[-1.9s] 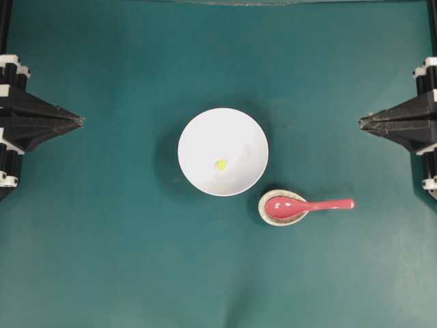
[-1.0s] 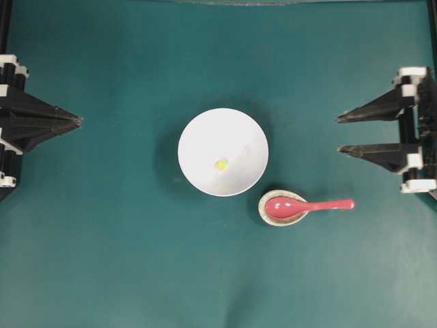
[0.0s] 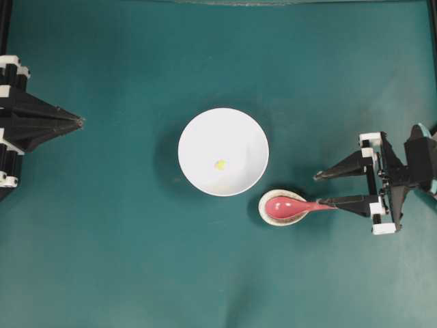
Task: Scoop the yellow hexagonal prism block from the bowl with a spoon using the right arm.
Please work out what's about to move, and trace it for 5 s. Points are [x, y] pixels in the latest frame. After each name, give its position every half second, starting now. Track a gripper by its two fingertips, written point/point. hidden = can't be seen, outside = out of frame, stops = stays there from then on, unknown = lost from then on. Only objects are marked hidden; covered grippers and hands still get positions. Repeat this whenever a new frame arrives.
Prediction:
red spoon: [305, 207] [305, 207] [305, 207] [305, 207] [304, 207] [303, 208] [297, 203] [280, 180] [260, 152] [251, 148] [249, 151]
robot's right gripper: [324, 210]/[319, 169] [322, 223]/[319, 185] [320, 225]/[317, 187] [320, 222]/[318, 190] [320, 218]/[319, 194] [320, 218]/[318, 194] [318, 213]/[316, 188] [295, 196]/[293, 170] [271, 156]/[273, 131] [259, 155]/[261, 131] [254, 156]/[256, 133]

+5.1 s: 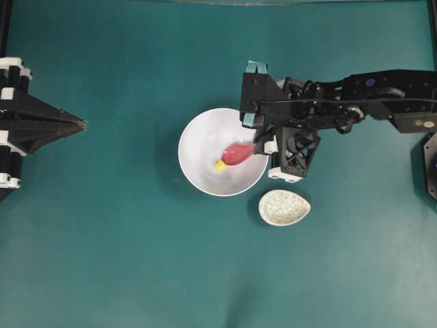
red spoon: [249, 151] [228, 147] [220, 141] [221, 136] [244, 147] [256, 153] [254, 157] [244, 157] [230, 153] [216, 148] [216, 145]
yellow hexagonal block: [220, 165] [216, 164] [216, 164] [216, 163] [216, 163] [216, 163] [216, 163] [212, 160] [200, 153] [189, 145] [189, 143]
robot's right gripper: [254, 156]/[256, 133] [235, 152]/[238, 129] [225, 150]/[228, 127] [229, 140]/[233, 116] [252, 152]/[257, 129] [267, 159]/[270, 135] [257, 161]/[260, 139] [247, 164]/[250, 142] [222, 155]/[226, 132] [218, 152]/[222, 129] [221, 149]/[225, 126]

